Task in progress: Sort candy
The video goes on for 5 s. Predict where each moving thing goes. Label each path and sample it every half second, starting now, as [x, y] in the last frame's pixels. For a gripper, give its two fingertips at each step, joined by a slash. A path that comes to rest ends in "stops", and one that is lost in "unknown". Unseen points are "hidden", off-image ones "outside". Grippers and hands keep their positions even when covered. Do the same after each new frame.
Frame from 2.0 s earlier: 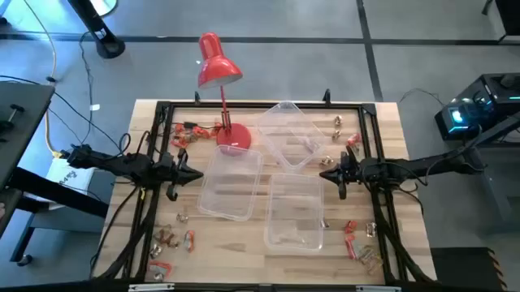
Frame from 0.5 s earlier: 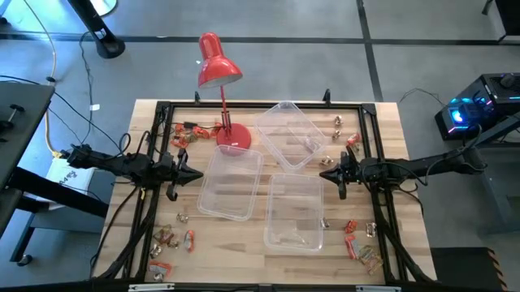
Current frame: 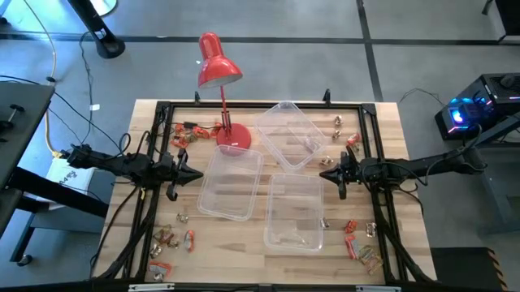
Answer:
red wrapped candy: [189, 240] [189, 240] [189, 240] [189, 240] [189, 240] [189, 240] [189, 240] [189, 240] [189, 242] [188, 250] [216, 171]
robot's left gripper: [203, 175]/[203, 175] [193, 162]/[193, 162] [190, 139]/[190, 139] [191, 112]/[191, 112] [193, 115]/[193, 115] [188, 190]/[188, 190] [176, 233]/[176, 234] [181, 237]/[184, 244] [184, 235]/[191, 241] [191, 245]/[192, 245] [218, 169]/[218, 169]
robot's right gripper: [320, 175]/[320, 175] [320, 175]/[320, 175] [320, 175]/[320, 175] [326, 158]/[326, 158] [351, 117]/[351, 117] [309, 125]/[309, 125] [296, 133]/[296, 132] [302, 133]/[307, 126] stops

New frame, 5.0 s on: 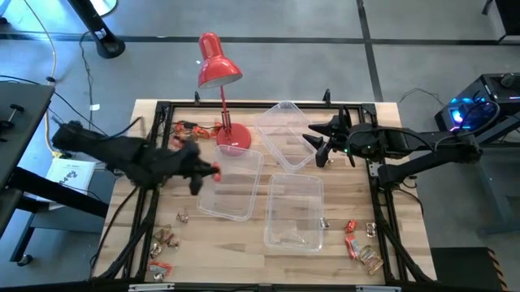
red wrapped candy: [216, 171] [249, 178] stops
red wrapped candy: [160, 267] [160, 267] [160, 267] [160, 267] [161, 268] [162, 269] [164, 269] [184, 244] [224, 184] [234, 175] [234, 175]
robot's left gripper: [218, 169]/[218, 169] [226, 179]/[227, 187] [181, 219]/[182, 228] [157, 271]/[154, 281] [160, 263]/[158, 273] [161, 269]/[159, 278] [160, 269]/[160, 270] [173, 261]/[173, 261] [220, 185]/[220, 186] [210, 198]/[209, 207] [168, 256]/[165, 266]

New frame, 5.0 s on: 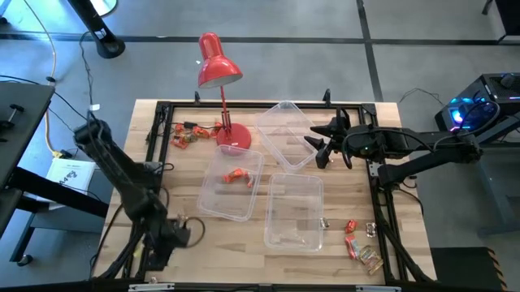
gold foil candy: [154, 280] [154, 280] hidden hidden hidden hidden hidden hidden [284, 202] [291, 229] [292, 240]
robot's left gripper: [168, 256]/[165, 266] [156, 268]/[157, 277] [148, 273]/[152, 282] [148, 277]/[153, 285] [151, 284]/[151, 284] [168, 259]/[168, 259] [211, 241]/[211, 241] [259, 191]/[259, 191] [283, 191]/[283, 191] [290, 199]/[288, 206] [245, 179]/[244, 186]
robot's right gripper: [304, 137]/[310, 129] [305, 138]/[311, 130] [305, 139]/[311, 131] [300, 144]/[306, 136] [301, 145]/[306, 136] [302, 141]/[307, 133] [305, 141]/[310, 133] [314, 133]/[318, 125] [322, 128]/[326, 120] [329, 134]/[331, 125] [335, 179]/[334, 173]

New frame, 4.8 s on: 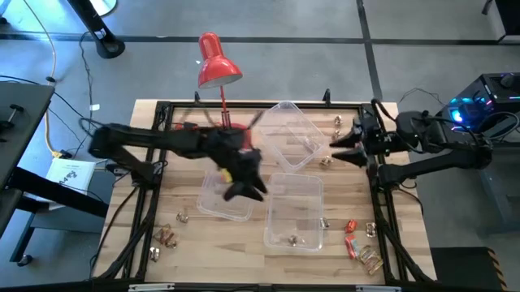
gold foil candy: [292, 240] [291, 239] [289, 238] [287, 237] [285, 238] [283, 238] [283, 238] [275, 233] [269, 225] [266, 225] [262, 225]
clear plastic container: [294, 212] [294, 212] [293, 212] [292, 212] [289, 213] [288, 213] [289, 213] [285, 209] [284, 205] [282, 204] [278, 204]
robot's left gripper: [264, 192]/[261, 200] [227, 178]/[226, 184] [215, 184]/[212, 191] [217, 178]/[215, 184] [216, 174]/[216, 180] [215, 174]/[215, 180] [212, 175]/[213, 181] stops
robot's right gripper: [332, 157]/[329, 148] [340, 207]/[342, 200] [334, 229]/[338, 222] [323, 229]/[326, 222] [318, 225]/[320, 216] [321, 223]/[321, 222] [325, 216]/[325, 215] [317, 228]/[316, 216] [315, 223]/[314, 211] [311, 215]/[311, 214] [289, 209]/[291, 203]

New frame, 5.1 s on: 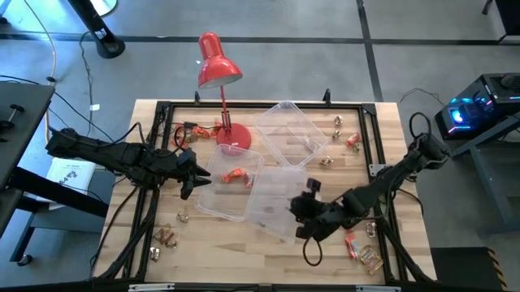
gold foil candy: [262, 225] [271, 230] [274, 235] stops
gold foil candy: hidden [279, 208] [284, 216] [285, 219] stops
robot's left gripper: [210, 175]/[211, 182] [215, 172]/[215, 179] [211, 184]/[209, 191] [180, 227]/[178, 235] [181, 213]/[182, 221] [183, 213]/[184, 221] [180, 215]/[181, 223] [178, 211]/[179, 219] [173, 215]/[173, 216] [181, 225]/[181, 225] [172, 218]/[171, 220]
robot's right gripper: [285, 207]/[287, 200] [265, 191]/[266, 184] [280, 177]/[281, 169] [293, 170]/[295, 163] stops

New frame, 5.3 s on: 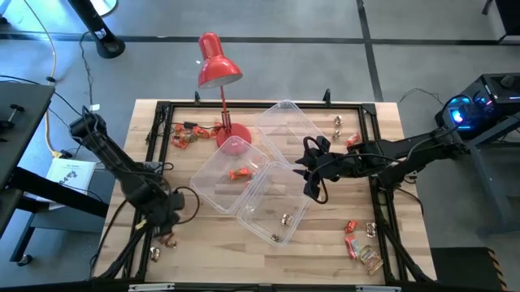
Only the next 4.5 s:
gold foil candy: hidden hidden hidden [212, 214] [260, 202] [276, 217] [277, 221] stops
gold foil candy: [171, 244] [171, 244] [171, 244] [171, 244] [171, 244] [171, 244] hidden hidden hidden [245, 184]
robot's left gripper: [166, 211]/[167, 219] [162, 205]/[164, 216] [168, 219]/[168, 219] [208, 208]/[208, 208] [262, 195]/[261, 198] [227, 210]/[224, 219] [182, 246]/[181, 255] [171, 244]/[170, 252] [173, 246]/[173, 248] [217, 196]/[217, 197]
robot's right gripper: [294, 171]/[296, 163] [294, 170]/[296, 163] [294, 170]/[296, 163] [294, 167]/[297, 160] [292, 160]/[295, 154] stops

